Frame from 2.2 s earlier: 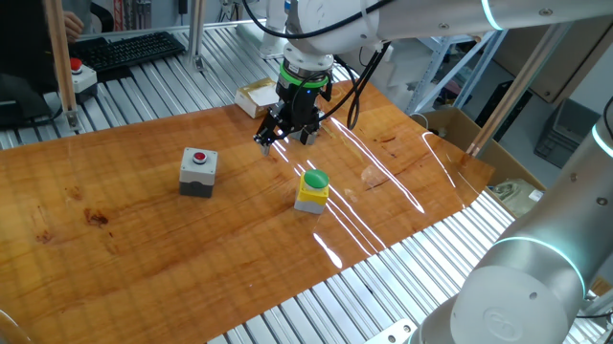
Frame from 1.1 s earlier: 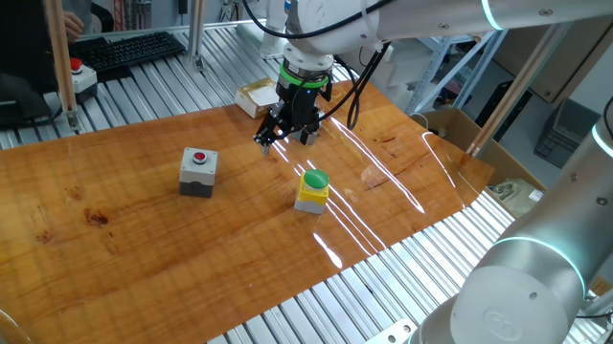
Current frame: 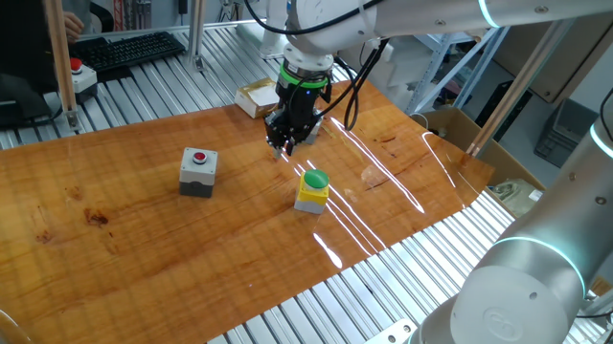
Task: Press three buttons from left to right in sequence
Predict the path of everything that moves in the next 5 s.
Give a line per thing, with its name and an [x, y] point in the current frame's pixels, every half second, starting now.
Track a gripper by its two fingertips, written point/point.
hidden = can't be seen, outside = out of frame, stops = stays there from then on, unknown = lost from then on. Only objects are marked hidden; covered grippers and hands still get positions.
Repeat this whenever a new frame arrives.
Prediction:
gripper: [276, 156]/[289, 153] [283, 156]/[283, 156] [286, 153]/[286, 153] [287, 141]/[287, 141] [289, 129]/[289, 129] [292, 120]/[292, 120] [293, 120]/[293, 120] [293, 125]/[293, 125] stops

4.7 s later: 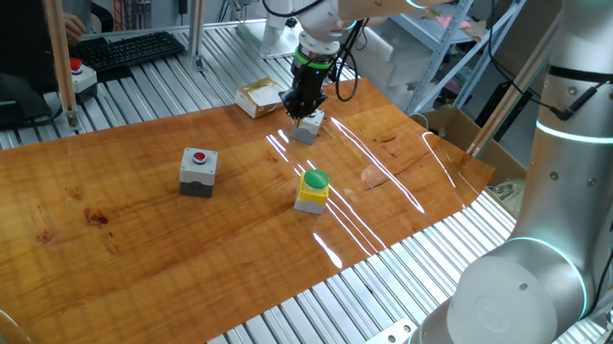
gripper: [294, 125]/[294, 125] [295, 123]/[295, 123] [296, 112]/[296, 112] [294, 107]/[300, 105] [294, 102]/[305, 99] [295, 102]/[307, 100] [295, 102]/[306, 99] [300, 101]/[301, 101] [300, 101]/[300, 101] [303, 103]/[304, 103] [300, 107]/[312, 106]

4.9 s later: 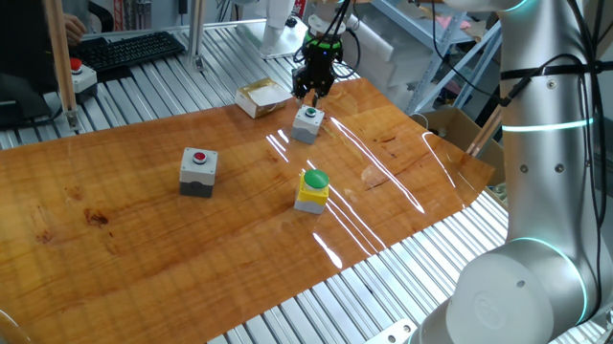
gripper: [301, 106]/[311, 105] [296, 109]/[315, 108] [295, 108]/[308, 108] [293, 109]/[311, 108] [291, 110]/[311, 110] [293, 111]/[308, 110] [293, 106]/[312, 106] [301, 116]/[320, 115] [308, 125]/[322, 125] stops

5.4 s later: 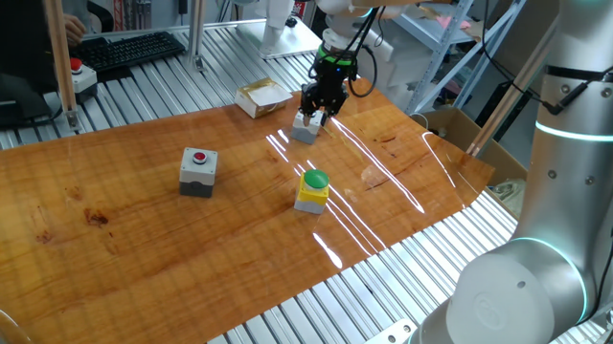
gripper: [307, 124]/[321, 124] [307, 128]/[320, 128] [326, 151]/[326, 151] [332, 166]/[332, 166] [325, 173]/[325, 173] [321, 176]/[321, 176] [317, 174]/[317, 174] [316, 175]/[316, 175] [315, 173]/[315, 173] [313, 173]/[313, 173] [299, 170]/[299, 170]

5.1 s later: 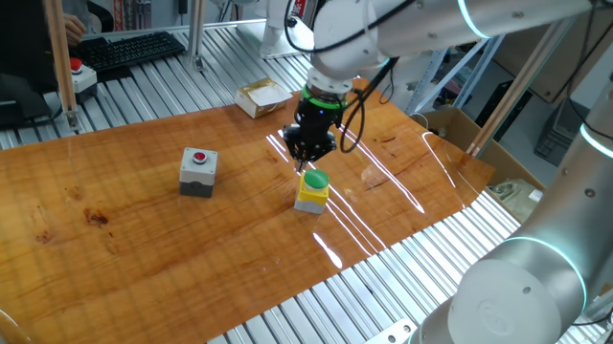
gripper: [298, 168]/[298, 168] [298, 168]/[298, 168] [298, 168]/[298, 168] [298, 167]/[298, 167] [298, 167]/[298, 167] [275, 163]/[275, 163] [255, 159]/[255, 159] [238, 156]/[238, 156] stops

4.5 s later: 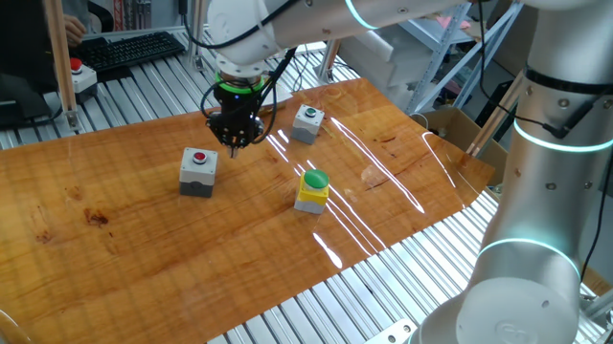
gripper: [233, 156]/[233, 156] [234, 156]/[234, 156] [229, 156]/[229, 156] [214, 154]/[216, 155] [203, 153]/[222, 157] [198, 153]/[224, 158] [196, 152]/[229, 158] [199, 154]/[233, 160] stops

